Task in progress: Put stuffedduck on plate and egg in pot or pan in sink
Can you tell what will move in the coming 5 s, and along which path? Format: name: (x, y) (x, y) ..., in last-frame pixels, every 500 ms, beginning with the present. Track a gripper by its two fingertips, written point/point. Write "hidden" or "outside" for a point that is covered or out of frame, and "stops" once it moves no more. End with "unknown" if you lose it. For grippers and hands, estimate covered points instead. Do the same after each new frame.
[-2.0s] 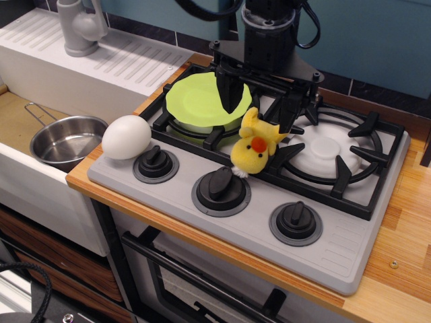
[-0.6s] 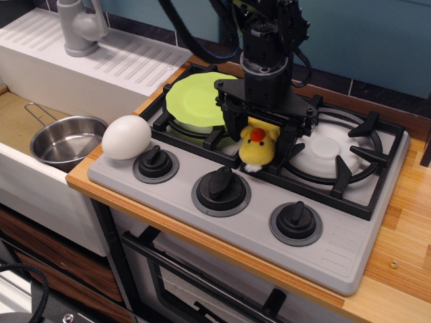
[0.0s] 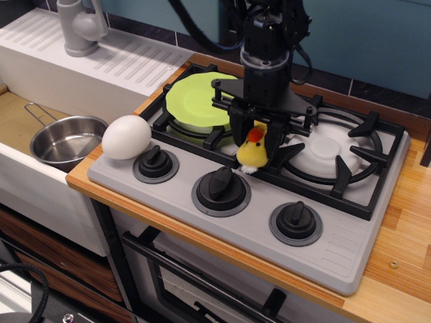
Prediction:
yellow stuffed duck: (258, 140) (256, 111) (232, 79) (210, 73) (198, 72) (197, 85) (224, 86) stops
black robot gripper: (241, 146)/(270, 158) (239, 117)/(269, 130) (213, 82)/(243, 96) (193, 76)/(218, 90) (179, 69)/(207, 84) (171, 71)/(210, 89) (178, 71)/(218, 92) (160, 65)/(195, 83) (146, 63)/(181, 83) (132, 61)/(166, 82) (118, 59)/(152, 81)

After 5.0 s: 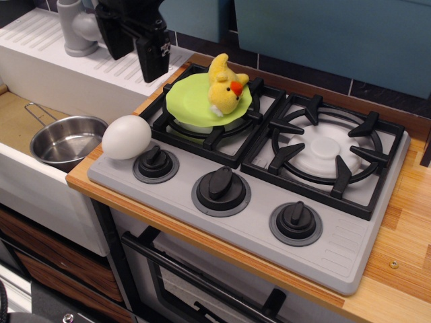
white egg: (127, 137) (127, 137) (127, 137) (127, 137) (125, 137) (124, 136) (122, 135) (121, 135) (114, 131) (101, 118) (80, 100)
black robot gripper: (118, 59)/(152, 81) (105, 73)/(141, 94) (93, 88)/(130, 107) (92, 99)/(129, 117) (92, 109)/(130, 128) (95, 120)/(132, 138) (102, 129)/(136, 145) (104, 135)/(138, 151) (99, 132)/(131, 148) (87, 118)/(118, 136) (69, 101)/(95, 118)

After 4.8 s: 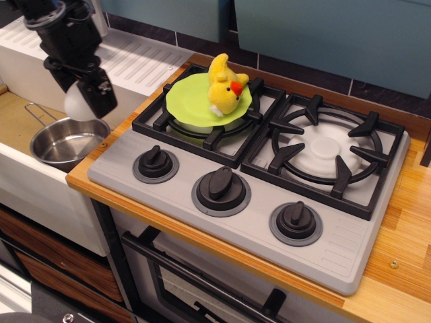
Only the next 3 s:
white egg: (86, 100) (71, 101) (63, 106) (71, 123) (74, 134) (67, 134) (64, 133)
black robot gripper: (73, 100)/(102, 118) (63, 102)/(84, 118) (55, 109)/(75, 122) (55, 103)/(76, 116) (52, 89)/(75, 102) (45, 62)/(70, 77) (40, 46)/(67, 62)

